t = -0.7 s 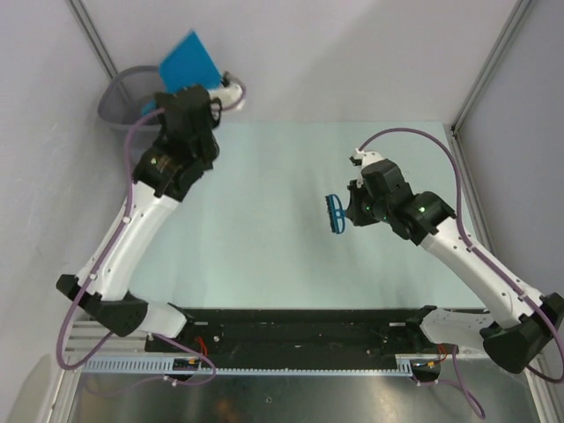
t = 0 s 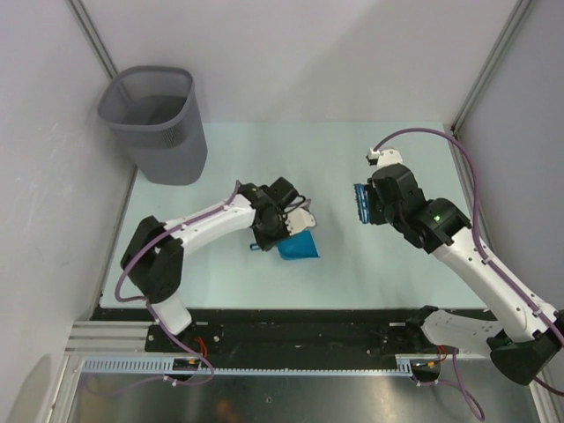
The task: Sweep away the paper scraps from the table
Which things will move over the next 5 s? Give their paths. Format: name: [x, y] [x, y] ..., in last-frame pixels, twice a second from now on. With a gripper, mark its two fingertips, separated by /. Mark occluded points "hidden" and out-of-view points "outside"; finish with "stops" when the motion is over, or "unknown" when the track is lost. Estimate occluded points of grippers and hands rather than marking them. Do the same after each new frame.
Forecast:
blue dustpan: [289, 243] [296, 251] stops
blue hand brush: [366, 204] hidden hidden hidden [318, 254] stops
robot's left gripper: [268, 247]/[268, 248] [276, 253]/[279, 263] [268, 216]/[278, 244] [210, 214]/[232, 232] [204, 222]/[227, 238] [206, 231]/[228, 247] [207, 233]/[228, 248] [205, 225]/[229, 239] [202, 219]/[229, 230] [189, 208]/[219, 214] [179, 207]/[209, 210]
robot's right gripper: [373, 206]/[373, 205] [373, 209]/[373, 209] [350, 229]/[350, 228] [314, 259]/[314, 259] [273, 288]/[289, 265] [258, 280]/[271, 256] [368, 203]/[388, 212] [410, 215]/[436, 230] [414, 219]/[440, 235] [415, 222]/[441, 237] [404, 207]/[431, 215]

